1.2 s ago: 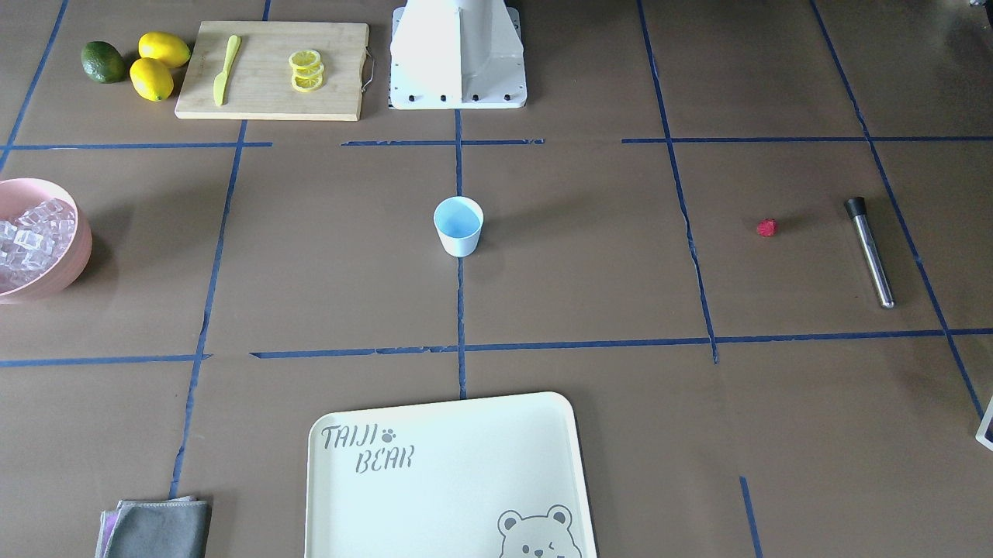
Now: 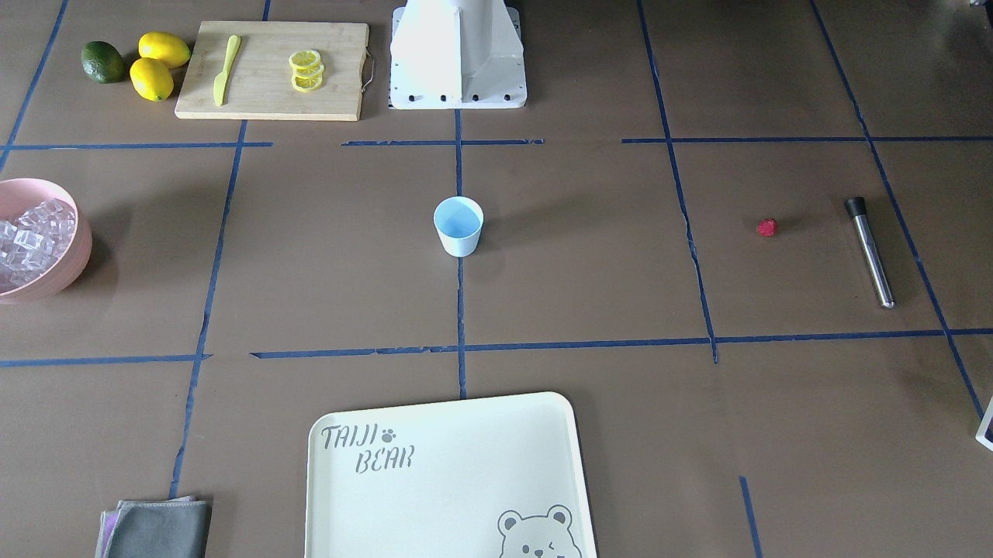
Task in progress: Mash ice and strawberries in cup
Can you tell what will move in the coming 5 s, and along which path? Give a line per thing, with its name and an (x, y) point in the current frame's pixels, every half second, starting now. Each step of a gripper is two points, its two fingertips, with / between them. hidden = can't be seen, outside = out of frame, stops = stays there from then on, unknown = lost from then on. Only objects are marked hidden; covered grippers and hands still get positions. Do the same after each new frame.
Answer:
clear ice cube: (8, 226) (8, 226) (8, 226) (8, 226) (8, 226) (8, 225) (7, 222) (41, 219) (140, 217) (238, 214) (323, 211)
robot's right gripper: outside outside (16, 215)/outside (25, 219)/outside (29, 221)/outside (18, 227)/outside (15, 229)/outside (11, 221)/outside (61, 212)/(41, 216) (248, 213)/(230, 216) (389, 202)/(373, 203)

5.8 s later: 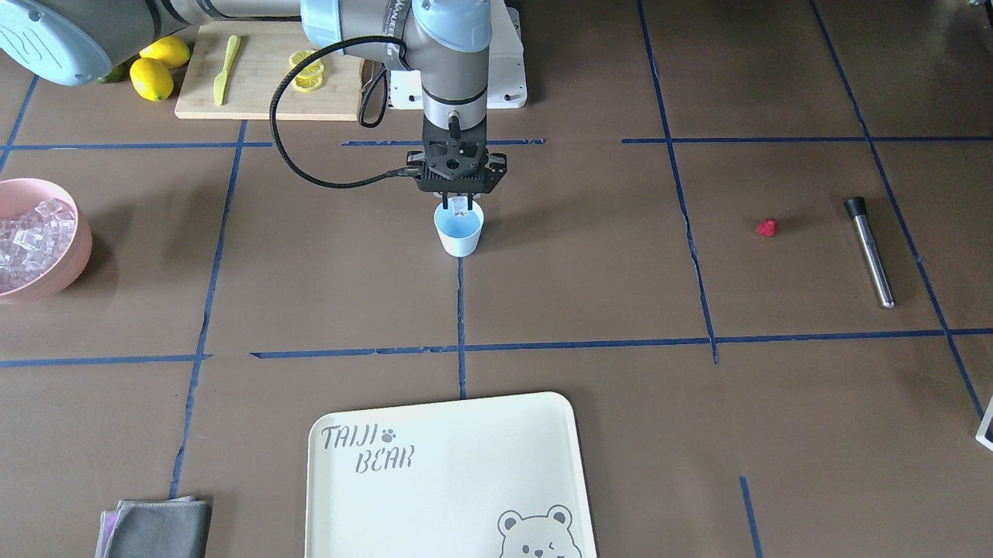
robot's right gripper: (466, 206)/(446, 206) (484, 202)/(429, 201) (475, 207)/(418, 206) (365, 227)/(302, 231) (211, 231)/(141, 243) (102, 218)/(38, 230) (61, 222)/(5, 228) (49, 236)/(2, 241) (45, 240)/(3, 244) (42, 242)/(10, 245) (38, 242)/(24, 244)

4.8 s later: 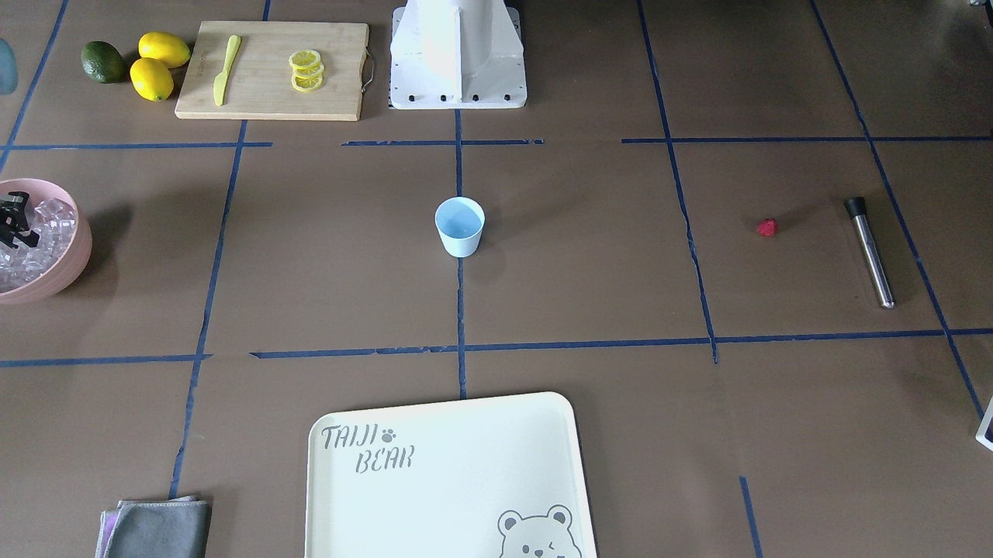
clear ice cube: (25, 242) (34, 224) (128, 219) (257, 221) (329, 220) (401, 218) (459, 218) (459, 224) stops
robot's right gripper: (36, 244)/(20, 245) (42, 229)/(27, 231) (115, 220)/(98, 222) (298, 222)/(282, 223) (430, 212)/(415, 211) (466, 215)/(452, 214) (475, 213)/(446, 211) (486, 209)/(430, 206) (394, 227)/(334, 228) (234, 228)/(166, 236) (118, 214)/(47, 230)

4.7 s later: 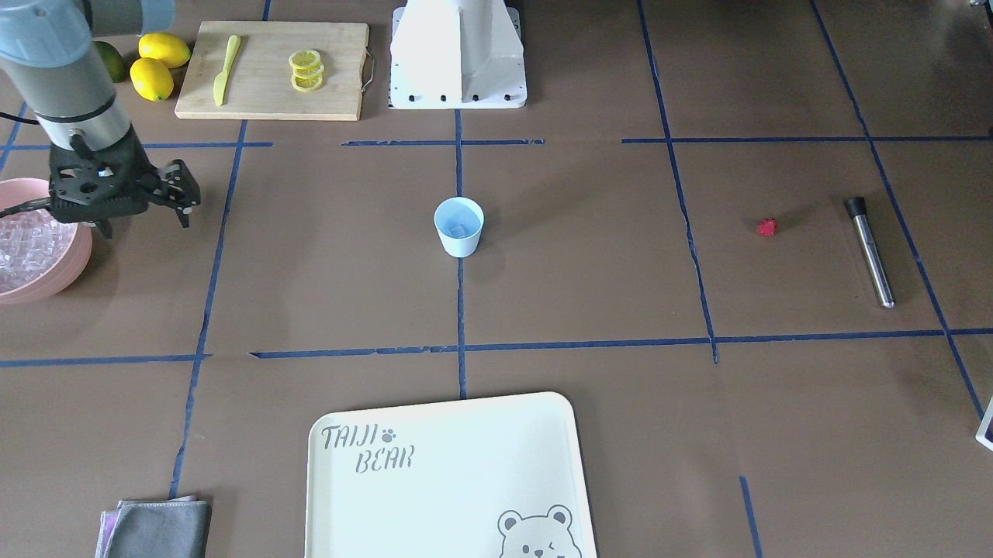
clear ice cube: (8, 253) (8, 253) (8, 253) (8, 253) (8, 253) (8, 253) (26, 248) (66, 239) (182, 234) (340, 227) (416, 218)
robot's right gripper: (182, 224)/(111, 235) (72, 208)/outside (31, 225)/outside (32, 247)/outside (28, 250)/outside (15, 254)/outside (12, 249)/outside (49, 230)/(28, 234) (207, 231)/(189, 234) (360, 231)/(343, 232) (446, 215)/(430, 215)

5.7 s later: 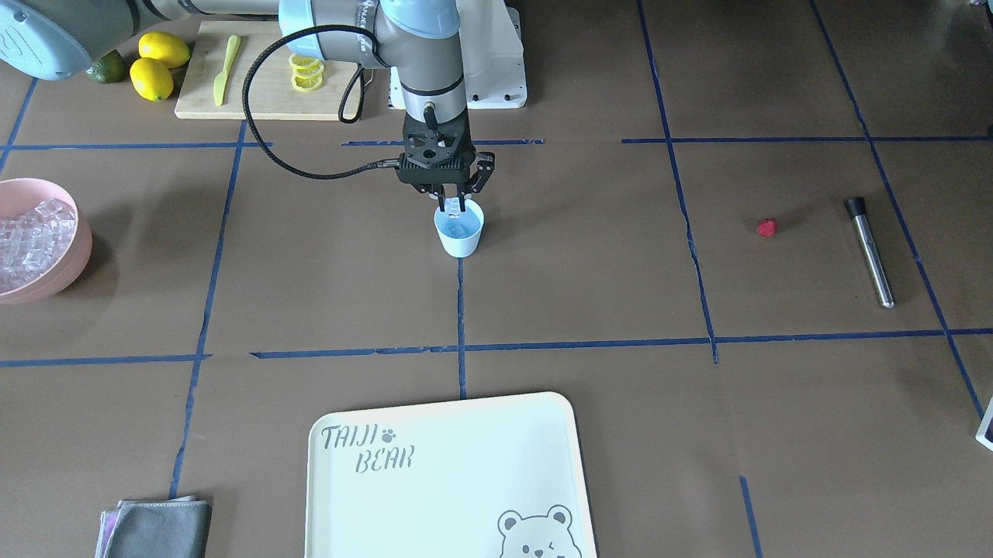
clear ice cube: (453, 208) (458, 231) stops
robot's left gripper: outside/(990, 135) outside/(990, 135) outside outside outside outside outside/(965, 198) (915, 201)/(854, 198) (833, 222)/(779, 221) (808, 237)/(759, 235) (794, 234)/(746, 232)
robot's right gripper: (462, 209)/(443, 209) (479, 203)/(424, 204) (443, 224)/(383, 223) (284, 257)/(211, 264) (94, 266)/(9, 287) outside outside outside stops

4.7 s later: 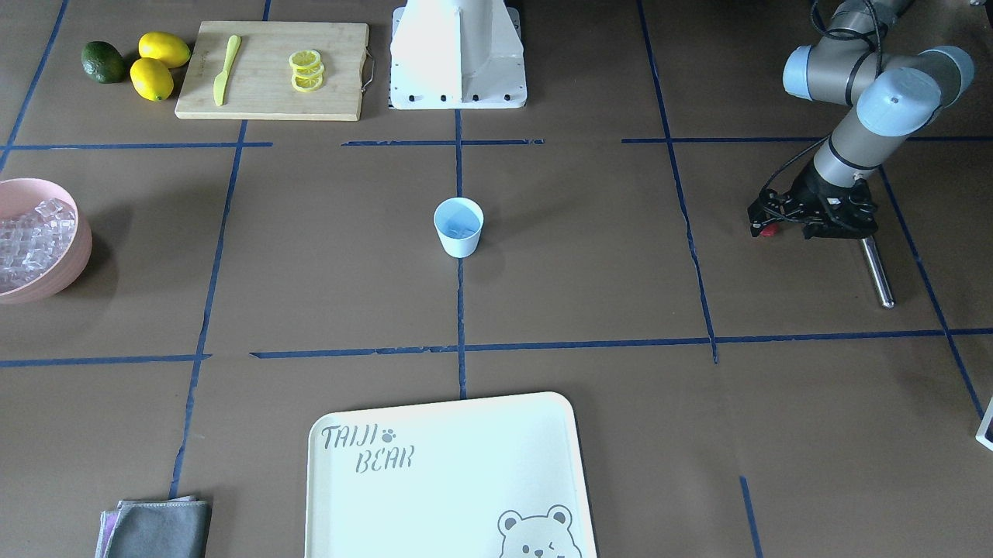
red strawberry: (766, 228) (767, 228) (765, 227) (723, 218) (681, 209) (591, 188) (501, 198) (461, 202) (456, 217) (456, 226) (455, 225)
robot's left gripper: (802, 236)/(754, 234) (790, 233)/(744, 231) (776, 234)/(748, 233) (758, 224)/(741, 223) (691, 217)/(672, 214) (601, 197)/(580, 195) (507, 203)/(486, 204) (465, 209)/(444, 211) (475, 203)/(431, 208) (525, 206)/(467, 207) (686, 210)/(625, 200)

